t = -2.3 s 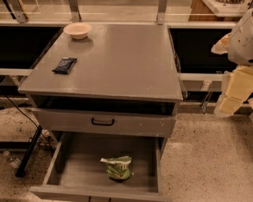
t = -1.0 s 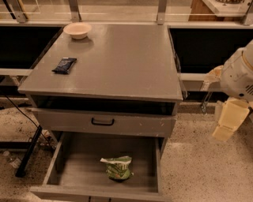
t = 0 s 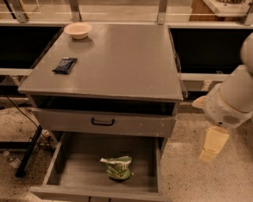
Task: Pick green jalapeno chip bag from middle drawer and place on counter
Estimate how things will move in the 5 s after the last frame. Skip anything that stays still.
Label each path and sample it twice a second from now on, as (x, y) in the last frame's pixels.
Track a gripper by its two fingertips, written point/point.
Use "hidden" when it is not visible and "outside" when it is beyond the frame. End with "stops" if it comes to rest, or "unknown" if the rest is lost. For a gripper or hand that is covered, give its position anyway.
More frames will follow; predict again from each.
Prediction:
robot gripper: (193, 104)/(204, 161) (190, 109)/(200, 163) (185, 115)/(195, 165) (178, 118)/(190, 168) (174, 124)/(187, 175) (172, 129)/(185, 180) (160, 129)/(171, 178) (158, 131)/(168, 178) (154, 135)/(159, 179) (150, 138)/(154, 180) (147, 141)/(150, 182)

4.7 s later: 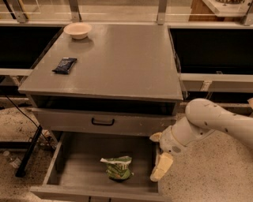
robot gripper: (150, 138)/(153, 180) (146, 142)/(149, 183) (145, 143)/(145, 183) (145, 142)/(143, 183) (143, 143)/(140, 182) (141, 146)/(138, 184) (140, 149)/(138, 188) (139, 149)/(137, 188) (133, 147)/(131, 183) (132, 150)/(130, 187) (127, 150)/(126, 187)

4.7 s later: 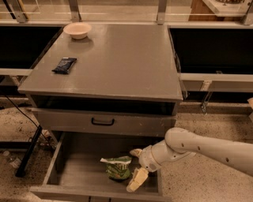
green jalapeno chip bag: (118, 168) (118, 168) (118, 168) (118, 168) (117, 170) (116, 173) (117, 174) (117, 174) (117, 173) (118, 170) (121, 163)
robot gripper: (130, 152)/(129, 190) (125, 149)/(125, 186) (123, 149)/(122, 185) (122, 150)/(121, 185) (119, 156)/(119, 180) (118, 162)/(117, 174) (118, 163)/(117, 171) (118, 163)/(117, 170) (118, 161)/(117, 169) (117, 159)/(117, 166) (120, 153)/(119, 161)

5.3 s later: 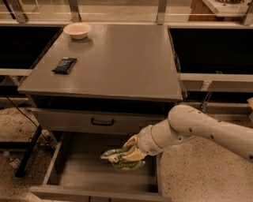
green jalapeno chip bag: (124, 159) (129, 152) (138, 148) (150, 145) (162, 143) (159, 137) (164, 128) (175, 116) (181, 106) (184, 100) (187, 101)
robot gripper: (123, 149)/(122, 157) (127, 141)/(127, 150) (137, 137)/(136, 145) (149, 134)/(148, 142) (162, 131)/(160, 139) (159, 125)/(158, 134) (165, 116)/(164, 126) (177, 103)/(175, 113) (185, 91)/(183, 102) (188, 84)/(185, 96) (192, 85)/(190, 97)

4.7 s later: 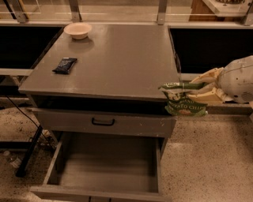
green jalapeno chip bag: (184, 99) (188, 101) (183, 92) (174, 80) (166, 72) (159, 73) (139, 76) (139, 71) (138, 60) (137, 60) (136, 59)
robot gripper: (189, 83)/(187, 95) (193, 85)/(191, 98) (188, 76)/(186, 88) (179, 62)/(177, 74) (172, 53)/(170, 67) (164, 54)/(162, 67) (142, 57)/(142, 69) (141, 53)/(141, 65) (141, 41)/(140, 53) (140, 40)/(139, 52) (139, 39)/(137, 51)

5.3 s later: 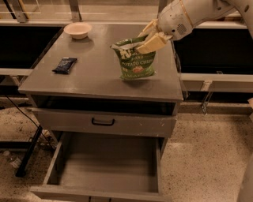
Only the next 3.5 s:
green jalapeno chip bag: (135, 58) (129, 63) (128, 63) (127, 60) (125, 60) stops
robot gripper: (137, 38)/(136, 49) (132, 44)/(131, 55) (129, 42)/(129, 53) (129, 39)/(127, 50) (127, 39)/(126, 50) (127, 39)/(126, 50) (127, 39)/(126, 50) (125, 38)/(127, 56)

